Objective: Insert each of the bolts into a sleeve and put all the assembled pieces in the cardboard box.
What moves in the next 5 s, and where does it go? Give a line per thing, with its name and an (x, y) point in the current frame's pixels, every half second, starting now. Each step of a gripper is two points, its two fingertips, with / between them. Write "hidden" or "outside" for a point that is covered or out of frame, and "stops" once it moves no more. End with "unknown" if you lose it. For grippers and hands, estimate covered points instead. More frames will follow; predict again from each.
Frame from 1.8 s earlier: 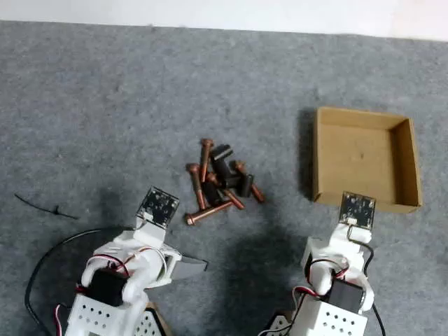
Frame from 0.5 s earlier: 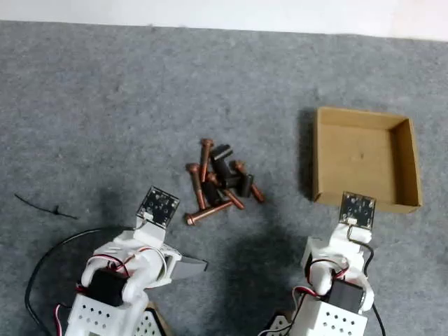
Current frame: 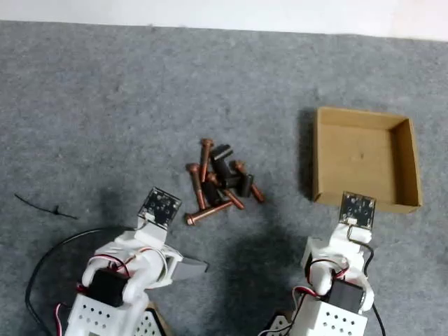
left gripper: (143, 235)/(208, 267) (141, 233)/(206, 262) (84, 213)/(160, 209) (53, 204)/(133, 181) (44, 193)/(65, 184) (83, 204)/(89, 203) (115, 212)/(121, 213) (119, 213)/(124, 215) (113, 212)/(119, 213) stops
right gripper: (328, 242)/(334, 243) (328, 242)/(334, 243) (328, 242)/(334, 243) (328, 242)/(334, 243) (328, 242)/(334, 243) (328, 242)/(334, 243) (327, 240)/(333, 242) (321, 223)/(328, 223) (272, 200)/(277, 199) (242, 187)/(252, 185) (238, 186)/(252, 184)

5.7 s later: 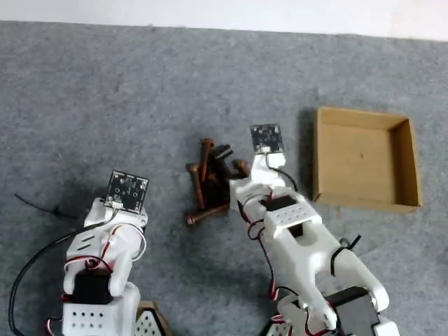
black sleeve: hidden hidden hidden hidden hidden (246, 186) (248, 183) (249, 178) (249, 173) (249, 169) (249, 167)
right gripper: (238, 189)/(258, 188) (239, 189)/(259, 188) (239, 190)/(259, 189) (237, 189)/(253, 188) (239, 189)/(252, 188) (240, 188)/(253, 187) (242, 187)/(255, 185) (242, 183)/(255, 181) (242, 178)/(256, 176) (242, 173)/(256, 170) (242, 171)/(256, 168)

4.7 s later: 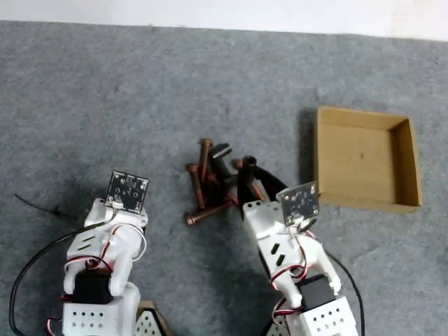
black sleeve: (249, 167) (249, 167) (249, 167) (249, 167) (249, 167) (249, 167) (252, 166) (254, 165) (254, 165) (256, 165) (260, 166)
left gripper: (113, 211)/(119, 213) (113, 211)/(119, 213) (113, 211)/(119, 213) (113, 211)/(119, 213) (113, 211)/(119, 213) (113, 211)/(118, 213) (112, 211)/(117, 212) (111, 211)/(117, 212) (111, 211)/(117, 212) (109, 210)/(114, 212) (102, 209)/(108, 210)
right gripper: (242, 171)/(256, 168) (242, 171)/(256, 168) (242, 171)/(256, 168) (242, 171)/(256, 168) (242, 171)/(256, 168) (242, 171)/(256, 168) (244, 170)/(259, 167) (246, 170)/(261, 167) (246, 170)/(261, 167) (247, 170)/(263, 167) (252, 170)/(267, 167)

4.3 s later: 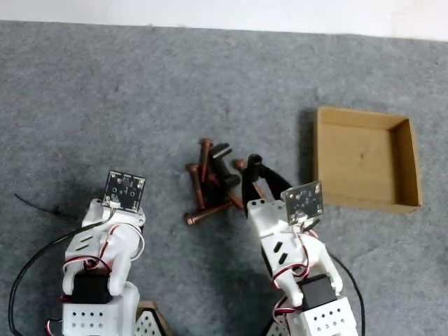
black sleeve: (254, 165) (258, 166) (263, 166) (265, 166) (265, 166) (265, 166) (264, 167) (264, 169) (267, 168) (270, 168) (271, 167)
copper bolt: (225, 190) (225, 190) (225, 190) (225, 190) (225, 190) (228, 189) (232, 187) stops
black sleeve: (230, 182) (230, 182) (230, 182) (230, 182) (230, 182) (234, 183) (242, 187) (249, 192) stops
black sleeve: (221, 168) (221, 168) (221, 168) (221, 168) (221, 168) (225, 167) (229, 165) stops
left gripper: (111, 211)/(117, 212) (105, 210)/(110, 211) (98, 208)/(104, 209) (125, 193)/(131, 194) (164, 186)/(176, 187) (180, 188)/(200, 188) (184, 185)/(207, 185) (187, 182)/(208, 182) (188, 182)/(204, 182) (188, 181)/(200, 181) (189, 181)/(198, 181)
right gripper: (246, 170)/(261, 167) (250, 170)/(265, 167) (254, 170)/(270, 167) (256, 170)/(272, 167) (256, 170)/(272, 167) (256, 170)/(272, 167) (256, 171)/(271, 168) (256, 173)/(271, 170) (259, 172)/(274, 169) (261, 172)/(277, 169) (262, 171)/(278, 169)

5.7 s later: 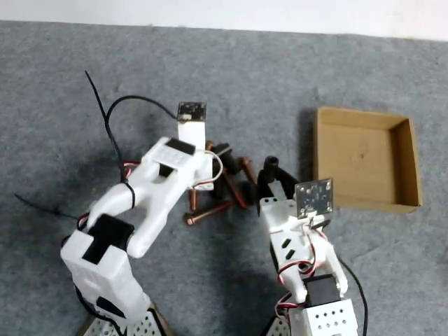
black sleeve: (271, 167) (259, 170) (243, 178) (226, 185) (219, 190) (217, 193) (216, 196) stops
copper bolt: (193, 187) (178, 188) (172, 175) (166, 163) (172, 161) (186, 165) (187, 176) (188, 185) (198, 187) (208, 187) (209, 189)
copper bolt: (203, 162) (186, 167) (186, 170) (186, 174) stops
left gripper: (190, 178)/(199, 178) (174, 179)/(183, 179) (169, 169)/(180, 168) (164, 159)/(176, 156) (171, 158)/(183, 154) (186, 162)/(198, 157) (191, 168)/(201, 164) (194, 173)/(203, 171) (201, 176)/(210, 175) (201, 178)/(215, 178) (198, 176)/(216, 176)
right gripper: (262, 171)/(278, 169) (251, 174)/(266, 171) (236, 182)/(250, 177) (220, 190)/(233, 184) (212, 194)/(225, 187) (211, 195)/(223, 187) stops

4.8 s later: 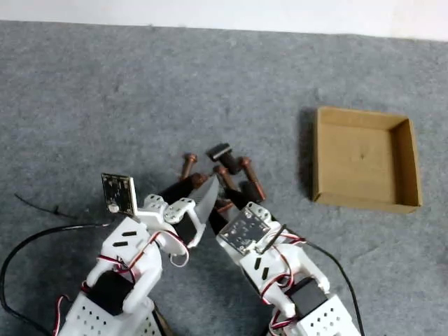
black sleeve: (216, 197) (216, 197) hidden (225, 193) (270, 173) (315, 171) (334, 150) hidden hidden (350, 168) (351, 168)
copper bolt: (209, 188) (211, 190) (215, 194) (225, 192) (270, 170) (315, 168) (334, 148) (335, 164) (340, 168) (345, 171) (348, 173)
left gripper: (198, 176)/(216, 176) (199, 176)/(218, 176) (200, 176)/(230, 180) (187, 173)/(219, 172) (172, 166)/(184, 166) (165, 151)/(171, 153) (161, 149)/(167, 150) (161, 149)/(167, 150) (146, 147)/(152, 148) (131, 144)/(137, 146) (125, 144)/(131, 145)
right gripper: (210, 198)/(223, 190) (210, 198)/(223, 190) (210, 198)/(223, 190) (219, 194)/(232, 186) (262, 173)/(278, 169) (307, 169)/(323, 169) (327, 150)/(342, 154) (330, 164)/(346, 169) (291, 173)/(307, 175) (252, 183)/(267, 181) (237, 193)/(253, 189)

